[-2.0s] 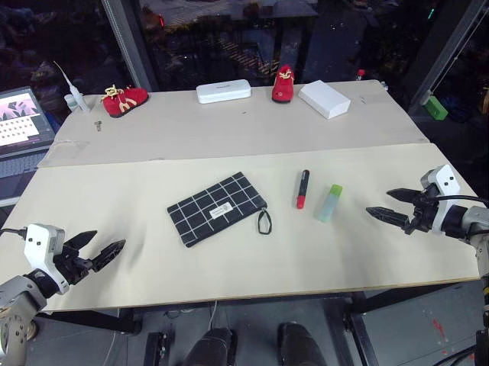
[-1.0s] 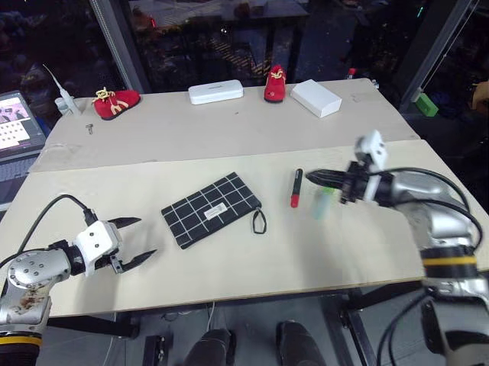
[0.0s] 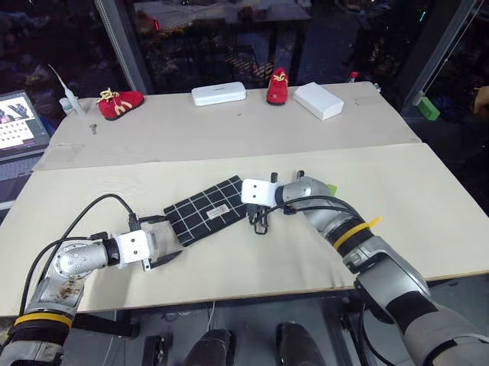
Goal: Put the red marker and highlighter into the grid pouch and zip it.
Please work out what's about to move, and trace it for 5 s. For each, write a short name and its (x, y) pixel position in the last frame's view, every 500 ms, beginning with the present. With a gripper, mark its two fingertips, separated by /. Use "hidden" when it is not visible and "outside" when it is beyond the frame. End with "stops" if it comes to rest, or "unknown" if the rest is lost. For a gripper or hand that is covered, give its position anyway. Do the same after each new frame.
black grid pouch: (215, 210) (212, 210) (212, 209) (214, 198) (216, 190) (217, 185) (217, 184) (219, 184) (224, 183) stops
left gripper: (171, 217)/(183, 251) (189, 204)/(200, 236) (195, 220)/(203, 230) (203, 212)/(207, 215) (203, 203)/(206, 205) (203, 197)/(206, 199) (205, 194)/(207, 197) (206, 194)/(209, 196) (211, 192)/(213, 194) stops
right gripper: (251, 219)/(254, 215) (251, 218)/(253, 214) (252, 217)/(254, 213) (254, 203)/(262, 196) (256, 186)/(270, 176) (255, 179)/(271, 169) (253, 184)/(264, 177) (249, 184)/(251, 182) (208, 204)/(210, 201) (206, 214)/(209, 201) (224, 218)/(231, 192)

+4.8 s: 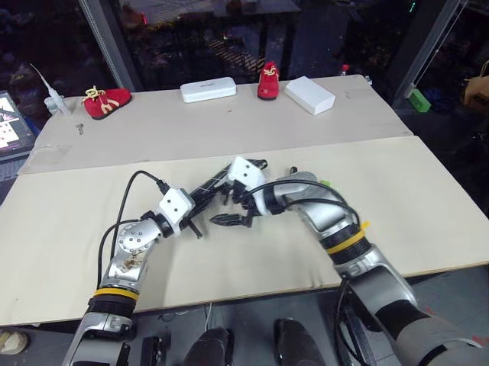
black grid pouch: (225, 181) (228, 182) (230, 183) (231, 183) (232, 184) (231, 184) (232, 185) (233, 185) (233, 183) (232, 187) (231, 192)
green highlighter: (319, 200) (320, 200) (322, 200) (322, 201) (328, 204) (325, 188) (293, 172) (287, 181) (277, 169) (251, 185) hidden
left gripper: (214, 191)/(216, 194) (215, 193)/(217, 195) (216, 194)/(218, 196) (217, 195)/(219, 197) (218, 196)/(220, 198) (216, 196)/(219, 198) (218, 198)/(220, 201) (219, 198)/(222, 201) stops
right gripper: (209, 220)/(213, 191) (246, 215)/(258, 194) (283, 209)/(304, 196) (309, 207)/(336, 201) (317, 207)/(332, 208) (322, 196)/(334, 193) (298, 175)/(300, 165) (290, 182)/(291, 173) (281, 172)/(282, 162) (255, 188)/(253, 178) (235, 200)/(234, 186)

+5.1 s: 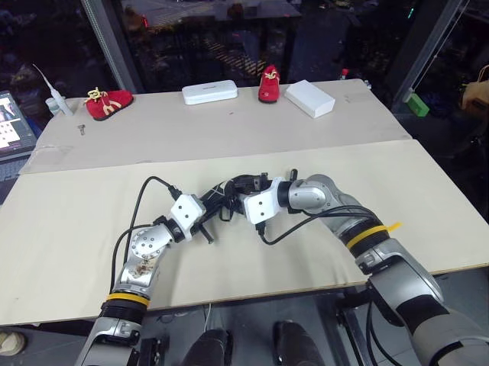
black grid pouch: (231, 193) (240, 187) (238, 187) (238, 187) (239, 186) (240, 186) (243, 187) (236, 186) (238, 187) (244, 189) (246, 190)
red and black marker: (293, 188) (293, 188) (293, 188) (298, 188) (303, 150) (289, 152) (273, 177) (254, 186) (250, 189) (257, 186) (259, 185)
right gripper: (231, 203)/(231, 187) (274, 158)/(284, 128) (290, 190)/(309, 178) (282, 196)/(303, 189) (301, 158)/(311, 153) (293, 157)/(295, 150) (274, 179)/(274, 172) (251, 190)/(251, 182) (244, 198)/(245, 184) (266, 165)/(279, 129) (251, 205)/(271, 180)

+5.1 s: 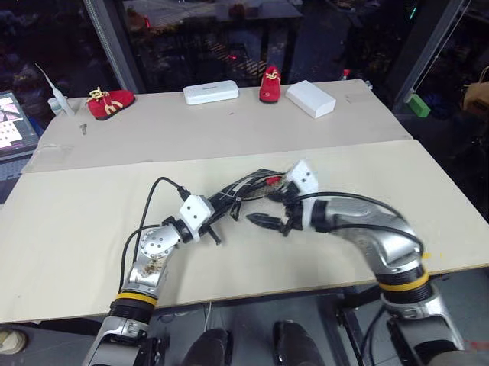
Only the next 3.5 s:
black grid pouch: (247, 190) (248, 189) (248, 188) (251, 188) (251, 188) (261, 195) (265, 212) (265, 218)
left gripper: (231, 198)/(234, 201) (233, 197)/(235, 200) (234, 197)/(236, 199) (235, 198)/(237, 201) (234, 197)/(236, 199) (243, 202)/(244, 205) (241, 211)/(242, 215) (206, 196)/(217, 202)
right gripper: (246, 217)/(267, 196) (228, 216)/(249, 202) (244, 206)/(247, 204) (302, 190)/(305, 188) (312, 190)/(316, 187) (339, 197)/(351, 185) (349, 216)/(361, 203) (350, 206)/(362, 196)

